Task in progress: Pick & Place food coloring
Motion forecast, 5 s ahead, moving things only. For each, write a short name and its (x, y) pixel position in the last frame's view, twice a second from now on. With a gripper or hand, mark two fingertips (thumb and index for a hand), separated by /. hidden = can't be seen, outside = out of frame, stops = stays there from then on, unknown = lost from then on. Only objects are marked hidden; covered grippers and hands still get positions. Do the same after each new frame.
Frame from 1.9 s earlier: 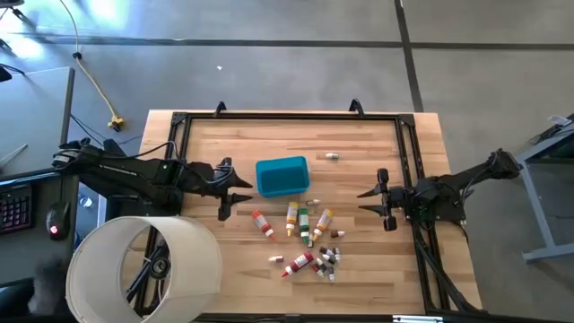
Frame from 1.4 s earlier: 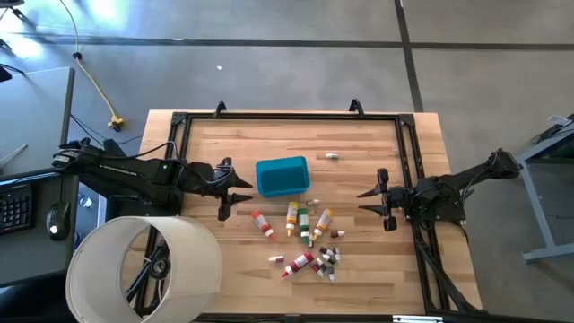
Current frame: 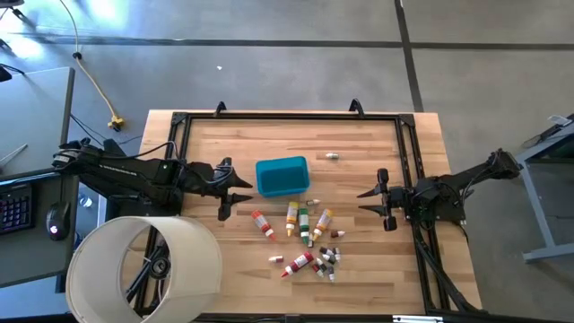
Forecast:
robot's left gripper: (253, 187)/(253, 197) (253, 187)/(253, 197) (253, 187)/(253, 197) (253, 187)/(253, 197) (253, 187)/(253, 197) (253, 187)/(253, 197) (253, 187)/(253, 197) (253, 186)/(253, 195) (254, 172)/(256, 182) stops
robot's right gripper: (359, 206)/(358, 198) (359, 206)/(358, 198) (359, 206)/(358, 198) (358, 205)/(357, 197) (358, 205)/(358, 197) (359, 203)/(359, 194) (360, 181)/(363, 173) (353, 183)/(355, 175) (327, 211)/(325, 203) (316, 229)/(312, 222) (317, 237)/(313, 231)

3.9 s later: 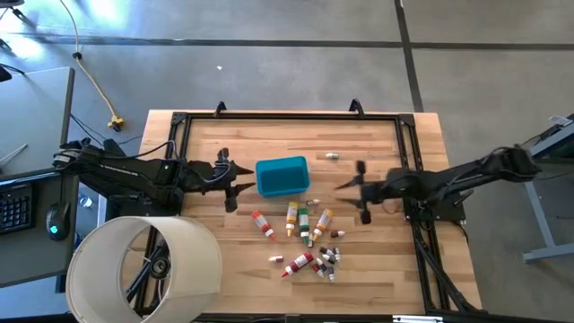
bare hand on the left: outside outside outside outside (514, 205)/(508, 214) outside (483, 65)/(480, 76) (489, 38)/(486, 48) outside outside outside
bare hand on the right: outside outside outside outside outside outside (555, 146)/(558, 154) (519, 128)/(526, 134) (472, 112)/(476, 121) outside outside
robot's right gripper: (332, 201)/(331, 193) (317, 225)/(313, 219) (316, 236)/(312, 230) (311, 235)/(307, 228) (312, 240)/(308, 233) (312, 239)/(309, 232) (319, 239)/(313, 230) (319, 237)/(313, 229) (319, 236)/(315, 231) (309, 225)/(306, 220) (294, 185)/(295, 177)

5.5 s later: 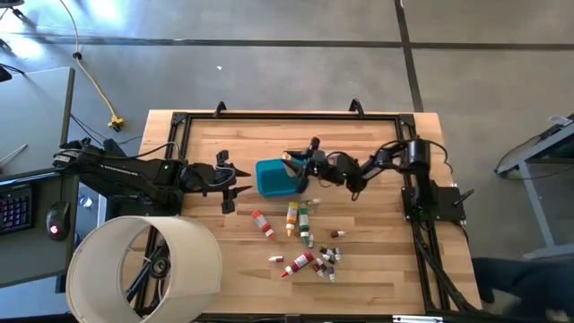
green food coloring bottle: (304, 225) (304, 225) (304, 225) (304, 225) (304, 225) (304, 225) (303, 225) (302, 224) (300, 223) (295, 214) (298, 180)
robot's right gripper: (282, 160)/(284, 154) (286, 159)/(289, 154) (287, 157)/(291, 151) (289, 189)/(289, 180) (303, 242)/(299, 234) (310, 243)/(304, 232) (308, 229)/(300, 218) (306, 232)/(297, 223) (303, 231)/(294, 225) (297, 221)/(292, 215) (294, 184)/(292, 176)

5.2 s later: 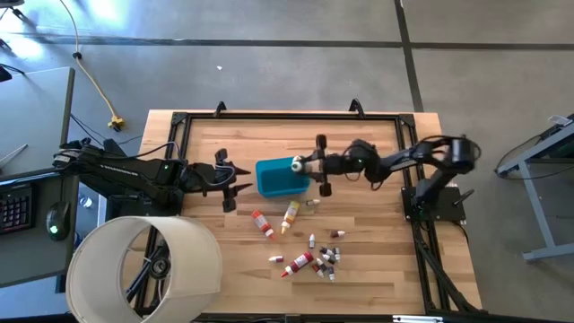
green food coloring bottle: (299, 167) (284, 166) (284, 169) (283, 172) (284, 179) (285, 174) (286, 171) (292, 164) (301, 164) stops
robot's left gripper: (251, 173)/(253, 182) (255, 169)/(257, 178) (257, 173)/(260, 181) (270, 171)/(272, 182) (277, 163)/(280, 181) (281, 164)/(283, 183) (278, 155)/(283, 173) (274, 150)/(280, 168) stops
robot's right gripper: (295, 173)/(295, 165) (281, 169)/(281, 160) (281, 173)/(281, 164) (281, 177)/(281, 169) (281, 185)/(280, 176) (280, 181)/(280, 173) (282, 173)/(282, 165) (286, 172)/(286, 164) (295, 168)/(295, 161) (297, 173)/(298, 165) (293, 171)/(293, 164)

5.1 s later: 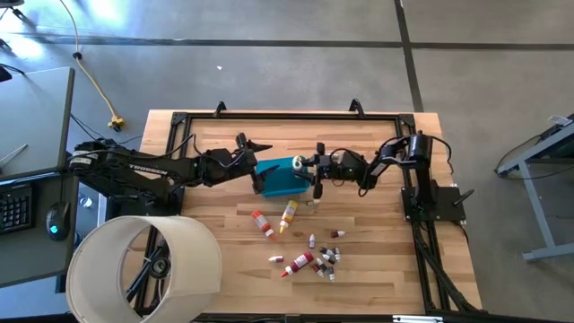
yellow food coloring bottle: (289, 215) (289, 215) (289, 215) (289, 215) (289, 215) hidden hidden hidden hidden (295, 173) (297, 172)
robot's left gripper: (273, 148)/(280, 165) (273, 148)/(280, 165) (273, 148)/(280, 165) (274, 149)/(280, 167) (268, 157)/(273, 175) (259, 147)/(265, 165) (259, 152)/(264, 169) (258, 152)/(264, 169) (258, 148)/(265, 164) stops
robot's right gripper: (293, 173)/(294, 165) (294, 174)/(295, 166) (293, 172)/(295, 162) (294, 165)/(296, 153) (292, 214)/(287, 203) (286, 231)/(278, 222) (288, 227)/(280, 219) (288, 224)/(284, 220) (282, 198)/(280, 191) (303, 170)/(303, 163) (286, 172)/(288, 165)

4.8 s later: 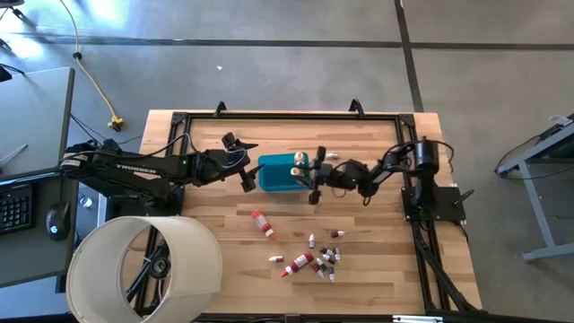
orange-red food coloring bottle: (263, 224) (263, 224) (263, 224) (263, 224) (263, 224) (263, 224) (263, 224) hidden hidden hidden (288, 171)
robot's left gripper: (259, 146)/(266, 163) (259, 148)/(266, 165) (259, 148)/(266, 164) (261, 157)/(266, 174) (269, 207)/(261, 223) (274, 220)/(262, 233) (278, 226)/(265, 239) (276, 228)/(265, 239) (274, 229)/(268, 235) (272, 206)/(268, 211) (287, 177)/(286, 184)
robot's right gripper: (290, 174)/(291, 167) (292, 172)/(294, 166) (294, 174)/(297, 165) (297, 184)/(298, 172) (303, 200)/(302, 188) (304, 200)/(302, 189) (304, 201)/(303, 190) (304, 202)/(303, 191) (304, 202)/(303, 192) (304, 202)/(303, 192) (307, 198)/(307, 188)

